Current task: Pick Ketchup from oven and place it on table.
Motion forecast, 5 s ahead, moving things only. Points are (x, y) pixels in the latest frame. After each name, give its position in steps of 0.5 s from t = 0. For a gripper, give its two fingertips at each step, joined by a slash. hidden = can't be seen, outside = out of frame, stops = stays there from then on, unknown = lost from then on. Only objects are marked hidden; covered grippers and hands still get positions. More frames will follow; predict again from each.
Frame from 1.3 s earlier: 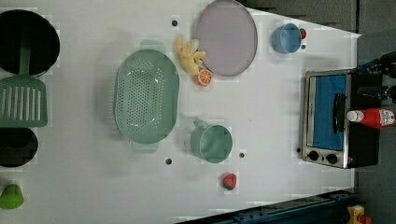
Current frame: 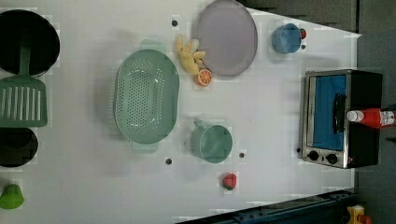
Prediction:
red ketchup bottle: (375, 118) (375, 118) (376, 119) (375, 119) (375, 116) (377, 103) (349, 80) (276, 108) (269, 111) (261, 114) (260, 115)
black robot gripper: outside outside (381, 106)/(384, 134) (380, 107)/(381, 133) (379, 105)/(379, 129) (376, 92)/(378, 116) (340, 67)/(351, 90) (267, 97)/(284, 114) (258, 104)/(274, 122) (249, 111)/(264, 130) (283, 87)/(297, 110)

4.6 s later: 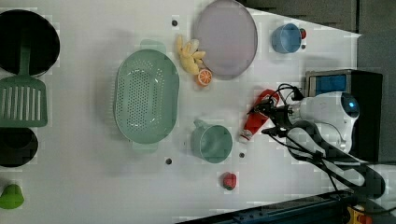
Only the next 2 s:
black robot gripper: (247, 113)/(262, 132) (297, 77)/(310, 102) (337, 61)/(350, 88) (360, 74)/(380, 96) (372, 80)/(394, 100)

